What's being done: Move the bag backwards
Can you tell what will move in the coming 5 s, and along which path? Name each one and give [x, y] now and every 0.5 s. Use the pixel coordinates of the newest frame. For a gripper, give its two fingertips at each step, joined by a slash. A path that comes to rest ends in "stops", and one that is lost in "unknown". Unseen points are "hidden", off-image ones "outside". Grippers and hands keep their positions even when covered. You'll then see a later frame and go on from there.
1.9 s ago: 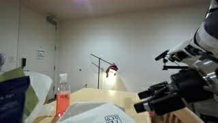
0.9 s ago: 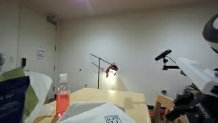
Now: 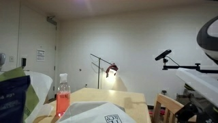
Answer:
canvas tote bag: [97, 118] [97, 118] [97, 118] [97, 118] [97, 118] [97, 118] [97, 118] [108, 114] [123, 110] [129, 107] [130, 103]
gripper: outside outside outside outside outside outside outside outside [138, 90]/[139, 90] [134, 78]/[134, 78] [133, 76]/[133, 76]

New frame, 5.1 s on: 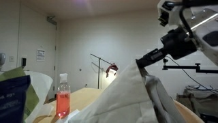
canvas tote bag: [131, 101] [138, 90] [139, 96] [139, 103] [137, 106] [133, 106] [128, 106] [121, 107] [111, 109] [107, 109] [112, 107]
gripper: [131, 70]/[131, 69] [133, 46]/[133, 47] [134, 52]/[135, 52] [134, 68]/[134, 68] [133, 81]/[133, 82] [127, 90]/[128, 91] [120, 89]/[123, 90] [118, 93]/[126, 94] [120, 96]/[120, 96] [114, 91]/[115, 91] [110, 64]/[111, 64]

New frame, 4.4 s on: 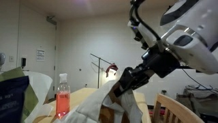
canvas tote bag: [106, 109] [111, 107] [116, 105] [116, 106] [114, 107] [116, 103] [118, 104] [126, 96] [134, 87] [132, 83] [134, 81]
gripper: [116, 95]/[117, 95] [109, 65]/[110, 66] [114, 69]/[116, 71] [121, 89]/[125, 88] [120, 85]/[120, 85] [121, 73]/[122, 74] [122, 75]/[123, 75] [125, 67]/[125, 67] [124, 47]/[125, 48] stops

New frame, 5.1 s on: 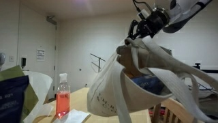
canvas tote bag: [136, 81] [134, 76] [132, 73] [130, 75] [129, 75] [131, 75] [123, 70] [112, 58] [111, 69] [111, 80] [112, 90]
gripper: [125, 46]/[126, 47] [127, 45]/[128, 45] [128, 45]/[128, 45] [125, 44]/[125, 44] [116, 35]/[116, 35] [118, 39]/[118, 40] [115, 35]/[115, 36] [110, 32]/[110, 33] [110, 35]/[111, 36] [106, 45]/[107, 45] [104, 51]/[104, 51]

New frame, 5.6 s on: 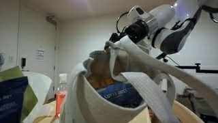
canvas tote bag: [114, 93] [116, 90] [107, 81] [104, 79] [99, 78] [87, 57] [80, 49] [75, 55] [72, 66] [70, 77] [73, 79]
gripper: [104, 51]/[105, 52] [105, 52]/[106, 53] [103, 49]/[104, 50] [103, 50]/[103, 50] [97, 51]/[98, 51] [90, 34]/[90, 34] [85, 27]/[85, 27] [79, 29]/[79, 29] [77, 46]/[77, 46] [77, 53]/[76, 52] [77, 58]/[76, 56]

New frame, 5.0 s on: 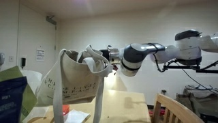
canvas tote bag: [73, 79] [70, 91] [73, 95] [72, 93] [71, 88] [65, 86] [58, 91] [57, 96] [55, 101] [58, 103] [60, 103]
clear bottle of pink soap: [62, 98] [61, 112] hidden hidden [61, 113] [61, 113] hidden hidden hidden hidden hidden
gripper: [77, 58]/[76, 56] [77, 63]/[76, 62] [77, 65]/[77, 65] [77, 64]/[77, 64] [78, 59]/[78, 59] [68, 56]/[67, 56] [61, 60]/[61, 60] [55, 70]/[55, 70] [53, 72]/[52, 71] [57, 80]/[54, 78] [68, 76]/[63, 75]

